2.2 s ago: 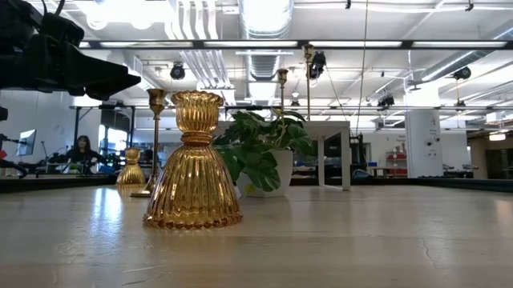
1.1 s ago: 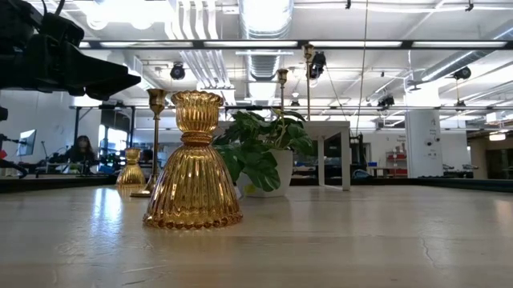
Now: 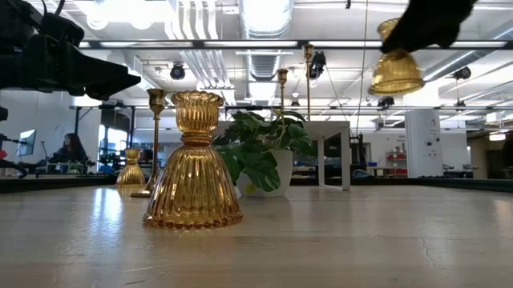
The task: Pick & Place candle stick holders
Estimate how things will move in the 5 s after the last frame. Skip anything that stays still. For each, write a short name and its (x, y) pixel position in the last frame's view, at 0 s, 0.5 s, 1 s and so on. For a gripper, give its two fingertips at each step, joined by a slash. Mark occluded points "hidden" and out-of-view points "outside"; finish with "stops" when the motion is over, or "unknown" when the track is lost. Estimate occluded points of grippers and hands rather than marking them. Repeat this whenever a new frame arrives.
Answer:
amber ribbed glass candle holder: (396, 58) (347, 60) (324, 76) (311, 85) (307, 95) (307, 103) stops
robot's right gripper: (384, 53)/(386, 58) (339, 56)/(342, 59) (317, 70)/(321, 74) (301, 79)/(305, 81) (299, 96)/(303, 97) (301, 103)/(305, 104) (304, 102)/(307, 104) (304, 103)/(308, 104) (303, 103)/(308, 104) (302, 101)/(307, 102) (300, 100)/(308, 103)

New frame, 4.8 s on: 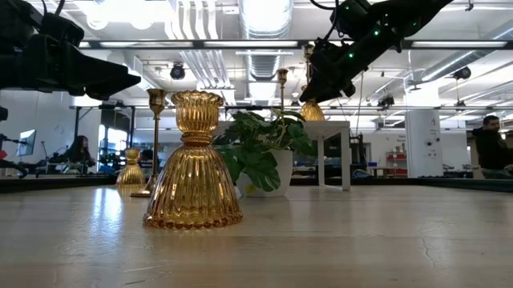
robot's left gripper: (139, 76)/(127, 67) (139, 76)/(127, 67) (139, 76)/(127, 67) (139, 76)/(127, 67) (139, 76)/(127, 67) (139, 76)/(127, 68) (139, 76)/(127, 68) (139, 76)/(127, 68) (139, 76)/(127, 67) (139, 76)/(127, 67) (139, 65)/(129, 48)
robot's right gripper: (301, 100)/(308, 103) (299, 98)/(310, 103) (321, 70)/(331, 78) (362, 36)/(359, 60) (379, 35)/(371, 60) (382, 72)/(379, 80) (386, 85)/(386, 85) (402, 80)/(402, 80) (407, 70)/(407, 70) stops

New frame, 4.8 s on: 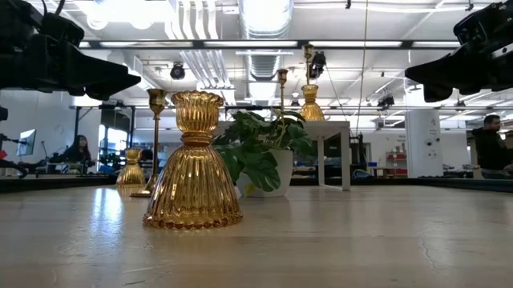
robot's left gripper: (139, 76)/(127, 67) (135, 44)/(124, 19) outside (124, 28)/outside (134, 94)/(122, 75) (135, 135)/(129, 122) (141, 133)/(133, 119) (146, 136)/(138, 123) (154, 135)/(145, 123) (162, 131)/(153, 119) (170, 131)/(163, 119)

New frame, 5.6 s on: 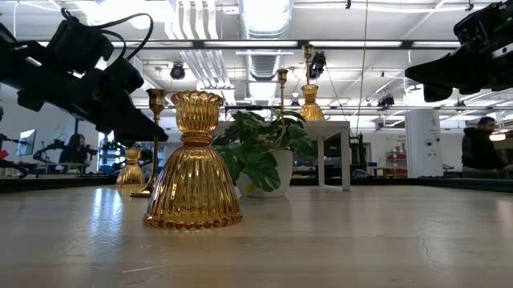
slim brass candlestick: (155, 144) (157, 142) (159, 138) (179, 112) (193, 97) (210, 92) (227, 88) (242, 87) (248, 95) stops
robot's left gripper: (172, 122)/(169, 117) (172, 119)/(172, 119) (174, 115)/(174, 115) (191, 86)/(191, 86) (200, 73)/(200, 73) (210, 33)/(211, 33) (231, 53)/(231, 53) (245, 71)/(245, 71) (248, 83)/(248, 83) stops

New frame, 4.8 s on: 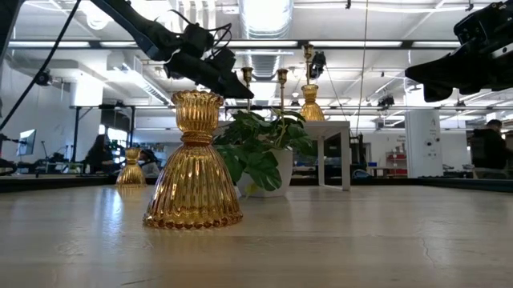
robot's left gripper: (250, 85)/(250, 85) (250, 86)/(250, 86) (250, 87)/(250, 87) (249, 89)/(250, 89) (251, 87)/(251, 86) (251, 84)/(252, 84) (251, 85)/(252, 84) (249, 88)/(252, 85) (245, 94)/(249, 91) (239, 90)/(243, 86) (198, 79)/(200, 73)

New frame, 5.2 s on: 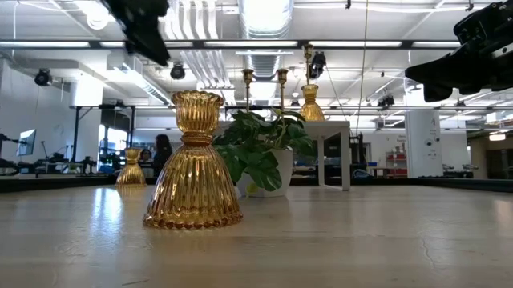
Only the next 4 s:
robot's left gripper: (168, 58)/(170, 52) (118, 29)/(117, 17) (46, 88)/(37, 75) outside outside outside outside outside outside

